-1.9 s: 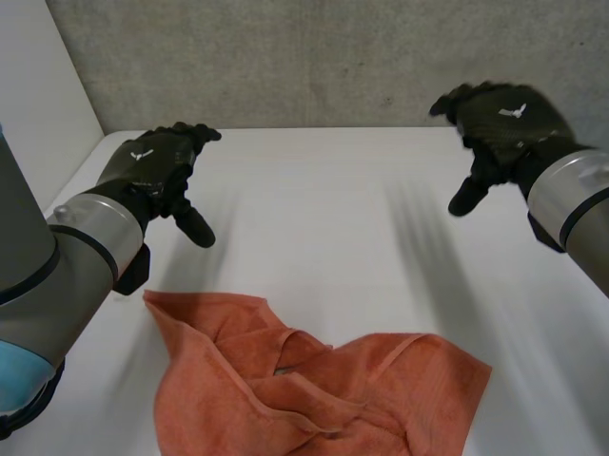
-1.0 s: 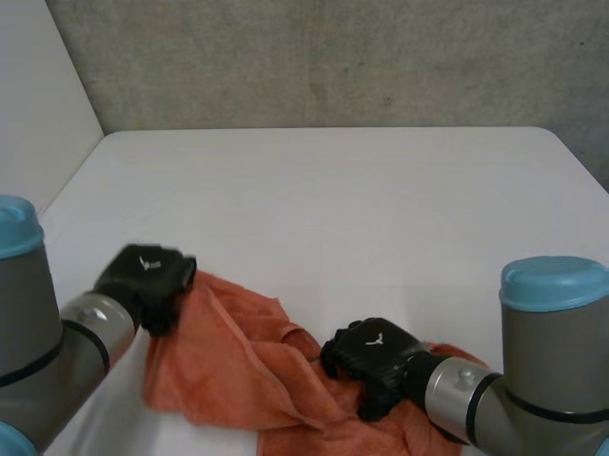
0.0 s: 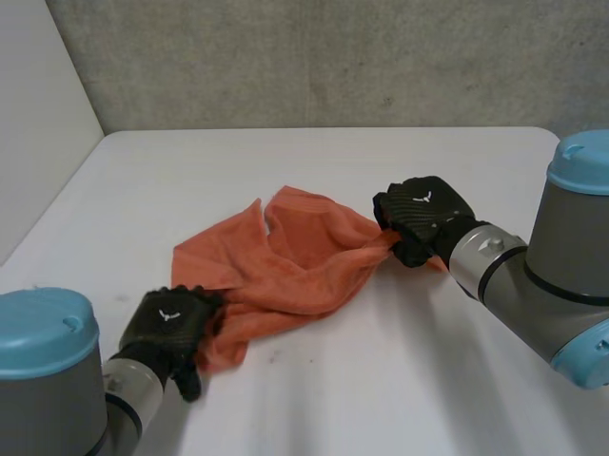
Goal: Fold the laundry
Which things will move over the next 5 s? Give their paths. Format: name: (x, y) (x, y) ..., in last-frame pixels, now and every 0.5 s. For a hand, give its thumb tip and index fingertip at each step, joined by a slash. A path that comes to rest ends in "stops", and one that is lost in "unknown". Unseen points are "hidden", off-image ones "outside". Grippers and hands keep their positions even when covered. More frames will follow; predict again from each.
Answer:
orange towel: (290, 266) (317, 273) (311, 261) (288, 190) (285, 164) (303, 236) (304, 238) (305, 237) (285, 215) (266, 188) (264, 128)
left robot hand: (192, 395)/(222, 300) (260, 327)/(282, 252) (237, 219)/(249, 177) (180, 167)/(187, 138) (164, 211)/(171, 174) (174, 289)/(182, 248) (160, 263)/(167, 231) (146, 221)/(154, 195) (158, 140)/(169, 111) (182, 86)/(194, 53) outside
right robot hand: (402, 255)/(383, 224) (383, 195)/(364, 166) (390, 172)/(372, 144) (402, 167)/(386, 136) (403, 202)/(389, 171) (406, 283)/(390, 253) (417, 282)/(402, 242) (429, 286)/(418, 231) (411, 325)/(399, 255) (389, 302)/(392, 247) outside

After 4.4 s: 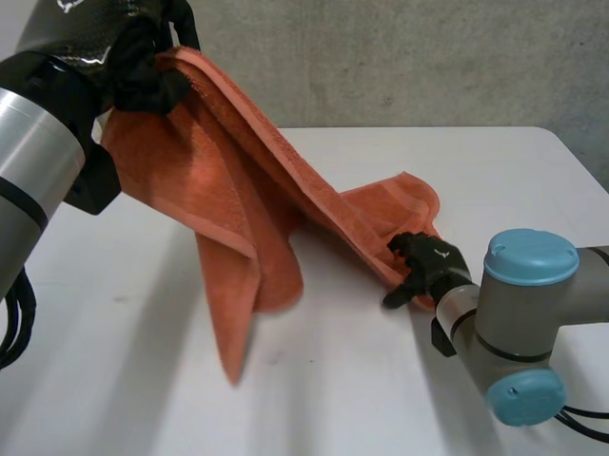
orange towel: (266, 199) (265, 140) (263, 81) (271, 71) (311, 224) (319, 233) (318, 232) (321, 230) (322, 230) (331, 276) (326, 129)
left robot hand: (182, 86)/(194, 53) outside outside outside (139, 228)/(147, 203) (135, 241)/(144, 217) (131, 239)/(140, 215) (141, 266)/(148, 237) (122, 270)/(129, 248) (59, 293)/(76, 266) (59, 74)/(70, 48)
right robot hand: (389, 302)/(392, 247) outside outside outside (470, 265)/(451, 226) (479, 296)/(468, 266) (487, 300)/(475, 271) (527, 270)/(521, 253) (540, 267)/(534, 252) (605, 306)/(579, 283) outside

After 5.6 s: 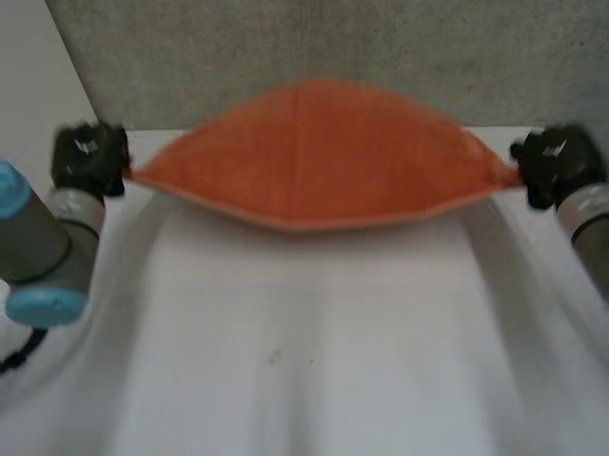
orange towel: (322, 160) (335, 261) (339, 274) (338, 255) (343, 255) (370, 255) (398, 255) (399, 259) (362, 271) (362, 269) (331, 276)
left robot hand: (116, 189)/(128, 168) (86, 320)/(102, 297) (125, 254)/(140, 219) (156, 223)/(171, 158) (146, 231)/(160, 145) (151, 248)/(160, 161) (155, 265)/(161, 177) (188, 268)/(196, 178) (263, 251)/(285, 156) (248, 275)/(264, 184) (229, 253)/(238, 160)
right robot hand: (536, 199)/(521, 169) (598, 318)/(566, 290) (549, 270)/(520, 230) (524, 232)/(502, 174) (529, 258)/(512, 194) (495, 235)/(472, 180) (460, 213)/(433, 165) (430, 220)/(403, 167) (407, 270)/(386, 193) (459, 250)/(438, 209) (329, 282)/(295, 203)

